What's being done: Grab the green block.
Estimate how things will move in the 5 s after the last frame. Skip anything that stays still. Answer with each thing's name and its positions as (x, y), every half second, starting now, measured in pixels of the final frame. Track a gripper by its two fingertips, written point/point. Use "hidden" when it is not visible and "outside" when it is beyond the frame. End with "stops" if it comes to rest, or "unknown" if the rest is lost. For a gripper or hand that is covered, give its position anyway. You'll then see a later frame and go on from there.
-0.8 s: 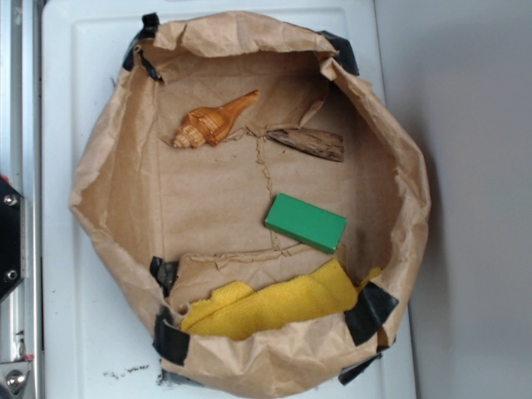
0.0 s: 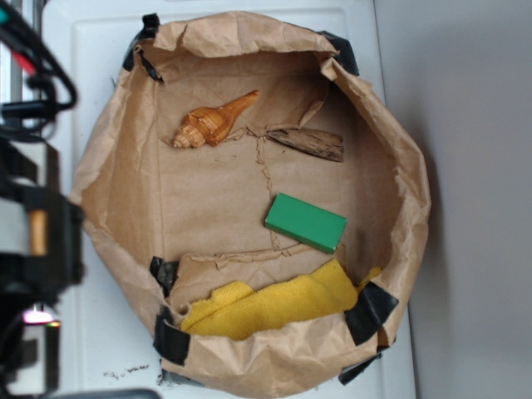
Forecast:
green block: (306, 223) hidden hidden hidden (306, 223) (306, 223) (306, 223) (305, 222) (300, 225) (287, 208) (277, 190)
black robot gripper: outside outside outside (323, 166)/(293, 272) (305, 154)/(281, 237) (318, 154)/(296, 232) (322, 167)/(300, 241) (315, 183)/(296, 251) (306, 200)/(293, 248) (293, 187)/(281, 230) (283, 166)/(269, 214)

